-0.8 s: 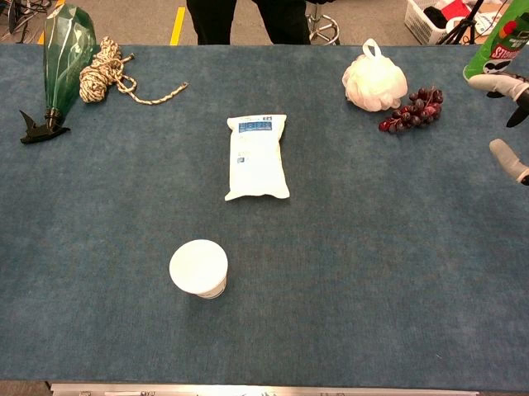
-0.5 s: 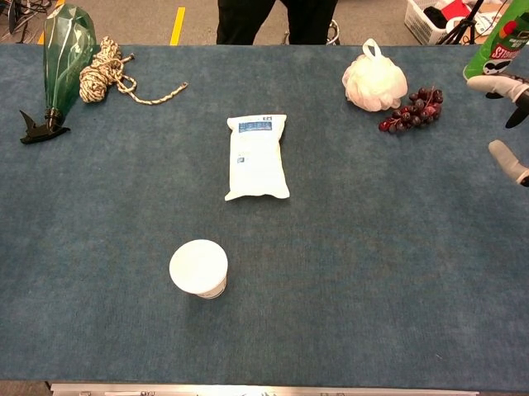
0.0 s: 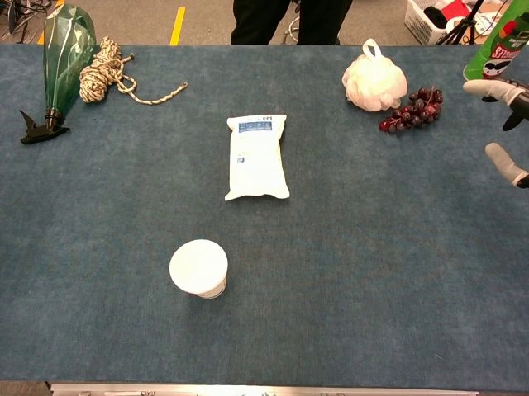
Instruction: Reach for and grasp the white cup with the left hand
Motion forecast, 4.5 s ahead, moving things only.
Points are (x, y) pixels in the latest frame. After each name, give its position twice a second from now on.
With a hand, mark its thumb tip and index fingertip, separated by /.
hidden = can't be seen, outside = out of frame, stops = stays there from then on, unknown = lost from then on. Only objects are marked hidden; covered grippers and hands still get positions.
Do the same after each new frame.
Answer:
left hand: outside outside outside outside outside outside outside (42, 195)/(146, 149) (86, 199)/(194, 157) (101, 190)/(207, 145)
right hand: (489, 148)/(466, 86) (493, 146)/(470, 84) (492, 148)/(469, 86) (491, 148)/(468, 88) (492, 148)/(467, 90) (492, 148)/(465, 99) (495, 146)/(467, 99) (497, 144)/(470, 97) (497, 145)/(470, 99) (496, 145)/(469, 101)

